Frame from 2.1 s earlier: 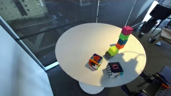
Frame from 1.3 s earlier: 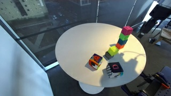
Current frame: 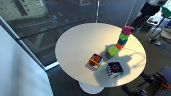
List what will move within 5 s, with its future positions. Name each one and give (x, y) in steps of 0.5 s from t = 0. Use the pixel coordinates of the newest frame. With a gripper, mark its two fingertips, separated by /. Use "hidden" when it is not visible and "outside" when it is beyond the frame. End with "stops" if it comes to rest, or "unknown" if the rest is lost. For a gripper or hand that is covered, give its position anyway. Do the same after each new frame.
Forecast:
magenta block: (127, 31) (127, 31) (127, 31) (127, 31) (127, 31) (127, 31) (128, 29) (131, 27) (131, 32) (128, 37) (123, 40)
gripper: (138, 28)/(131, 32) (137, 28)/(129, 31) (136, 28)/(128, 31) (135, 28)/(126, 31) (134, 29)/(125, 32) (131, 31)/(126, 32) (133, 29)/(128, 31) (135, 27)/(131, 29) (136, 32)/(132, 34) (132, 37)/(128, 40) (128, 39)/(124, 43)

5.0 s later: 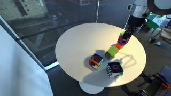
magenta block: (123, 40) (119, 42) (116, 44) (115, 46) stops
gripper: (128, 39)/(124, 43) (124, 41)/(121, 45) (121, 43)/(117, 47) (119, 45)/(115, 48) (119, 45)/(115, 49) (121, 43)/(114, 49) (121, 40)/(114, 45) (126, 35)/(118, 40) (130, 33)/(122, 36) (131, 32)/(123, 35) (130, 32)/(122, 34)

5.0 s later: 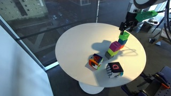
bright green block: (124, 36) (124, 36) (124, 36) (124, 35) (125, 34) (124, 34) (124, 33) (123, 33) (122, 35) (120, 38) (119, 41)
gripper: (130, 32)/(122, 34) (130, 32)/(122, 35) (130, 33)/(122, 35) (129, 34)/(122, 36) (128, 34)/(123, 36) (129, 31)/(125, 33) (129, 31)/(124, 33) (127, 31)/(122, 34) (126, 33)/(122, 35) (125, 35)/(120, 39) (124, 38)/(120, 41)

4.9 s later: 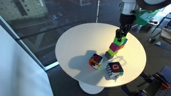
gripper: (124, 37)/(120, 41) (124, 38)/(120, 42) (124, 39)/(120, 42) (124, 39)/(120, 42) (126, 37)/(118, 42) (126, 36)/(118, 42) (126, 36)/(117, 41) (126, 35)/(117, 40) (130, 33)/(121, 38) (135, 32)/(126, 36) (138, 31)/(128, 35)

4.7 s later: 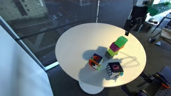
gripper: (136, 31)/(127, 35) (138, 31)/(129, 34) (134, 31)/(126, 34) (132, 32)/(124, 34) (131, 34)/(123, 37) (129, 35)/(122, 38) (128, 35)/(121, 38) (127, 37)/(121, 40) (127, 38)/(121, 42) (126, 39)/(120, 42) (125, 40)/(121, 42)

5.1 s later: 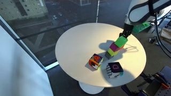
teal blue block: hidden hidden hidden (130, 32) (132, 31) (134, 29) (138, 33) (141, 37) (141, 41) (140, 44) (140, 44)
gripper: (125, 40)/(121, 42) (127, 37)/(123, 39) (130, 34)/(126, 36) (133, 31)/(129, 33) (135, 29)/(131, 31) (137, 28)/(134, 30) (140, 30)/(138, 33) (143, 34)/(142, 38) (145, 39)/(143, 43) (142, 41)/(140, 46) (142, 41)/(140, 46)

